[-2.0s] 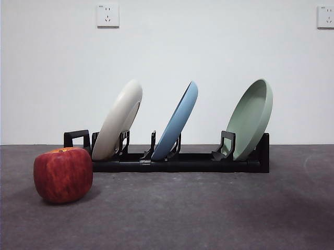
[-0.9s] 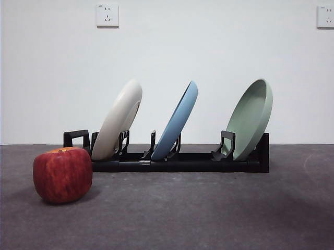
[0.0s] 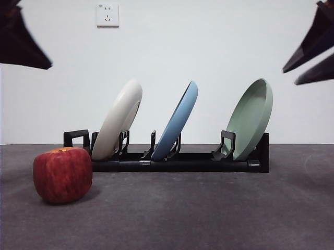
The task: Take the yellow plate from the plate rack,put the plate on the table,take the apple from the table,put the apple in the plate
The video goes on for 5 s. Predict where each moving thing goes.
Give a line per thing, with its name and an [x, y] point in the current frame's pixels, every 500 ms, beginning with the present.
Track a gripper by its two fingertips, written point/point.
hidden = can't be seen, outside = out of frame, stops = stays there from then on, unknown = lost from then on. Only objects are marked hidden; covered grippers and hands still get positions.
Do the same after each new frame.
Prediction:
pale yellow plate: [117, 120] [117, 120] [117, 117] [115, 84] [106, 21] [160, 56] [208, 151] [211, 192] [212, 195] stops
left gripper: [52, 65]/[48, 69] [120, 50]/[107, 59] [137, 83]/[124, 87] [134, 57]/[129, 57] outside outside [262, 146]/[258, 140] [265, 186]/[254, 179] [247, 87]/[219, 83] [141, 3]/[120, 3] outside
right gripper: [283, 71]/[295, 83] [276, 66]/[299, 89] [276, 66]/[299, 88] [274, 50]/[297, 70] [266, 0]/[288, 4] outside outside outside outside outside outside

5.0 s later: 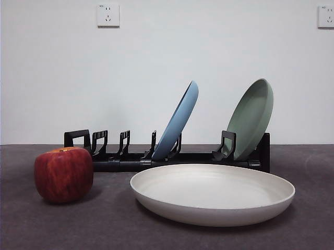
red apple: [63, 175] [63, 175] [62, 175] [63, 166] [117, 108] [225, 27] [227, 109] [220, 167] [219, 174] [220, 176] [216, 175]
right gripper: outside [68, 30]/[119, 52] [27, 153]/[84, 149] [34, 190]/[84, 174] [91, 126]/[135, 118] [202, 41]/[239, 50] [203, 128]/[245, 121] [195, 188]/[241, 176] [194, 196]/[241, 184] [189, 186]/[240, 177] [197, 118]/[233, 120]

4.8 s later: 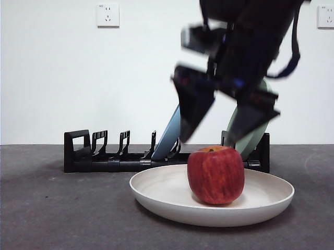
left gripper: outside outside outside outside [17, 71]/[14, 75] [7, 94]/[3, 99] outside outside outside outside outside
right gripper: [183, 142]/[227, 145] [222, 76]/[243, 78] [262, 30]/[267, 32] [290, 49]/[292, 52] [294, 100]/[296, 104] [297, 117]/[299, 121] [297, 117]/[299, 121] [297, 117]/[299, 121] [297, 117]/[299, 121] [300, 117]/[302, 122] outside

